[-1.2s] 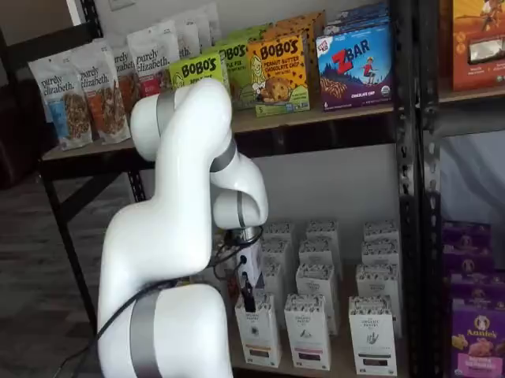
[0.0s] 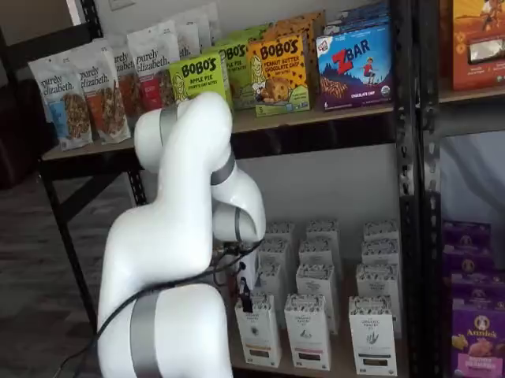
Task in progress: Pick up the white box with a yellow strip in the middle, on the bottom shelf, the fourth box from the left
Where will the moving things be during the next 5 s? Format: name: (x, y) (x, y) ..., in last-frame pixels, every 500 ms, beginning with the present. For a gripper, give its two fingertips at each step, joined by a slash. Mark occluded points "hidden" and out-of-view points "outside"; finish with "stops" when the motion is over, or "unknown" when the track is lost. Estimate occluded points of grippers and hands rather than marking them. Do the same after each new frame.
white box with yellow strip: (258, 331) (258, 331) (258, 331) (258, 331) (258, 331) (258, 331) (258, 331) (257, 333) (256, 336) (254, 341) (250, 339)
gripper: (248, 304)/(255, 281) (253, 302)/(260, 280) (254, 304)/(261, 283) (252, 312)/(259, 290) (252, 315)/(259, 294) (253, 315)/(258, 298) (253, 315)/(258, 299) (253, 314)/(257, 302) (251, 319)/(255, 307) (249, 325)/(253, 311) (245, 321)/(250, 307)

